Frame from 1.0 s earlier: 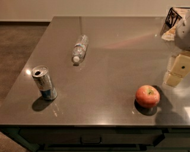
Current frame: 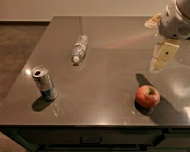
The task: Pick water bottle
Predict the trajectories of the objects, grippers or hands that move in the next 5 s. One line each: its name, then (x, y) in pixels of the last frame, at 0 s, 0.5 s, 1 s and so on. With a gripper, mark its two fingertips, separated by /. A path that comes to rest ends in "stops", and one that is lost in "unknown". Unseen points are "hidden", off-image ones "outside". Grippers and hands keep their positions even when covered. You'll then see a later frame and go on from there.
robot gripper: (145, 25)/(153, 72) (131, 20)/(145, 63) (117, 17)/(136, 57) (104, 18)/(127, 55) (93, 19)/(118, 53) (83, 23)/(112, 54) (75, 28)/(107, 54) (70, 34)/(105, 54) (68, 38)/(103, 53) (68, 40)/(102, 54) (67, 41)/(101, 54)

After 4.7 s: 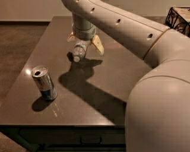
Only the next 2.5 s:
clear plastic water bottle: (81, 48) (81, 48) (81, 48) (81, 48) (80, 46) (79, 43)
robot gripper: (68, 40)/(102, 54) (67, 41)/(101, 54) (66, 44)/(98, 54) (67, 46)/(94, 53) (69, 45)/(91, 52) (71, 45)/(88, 50)

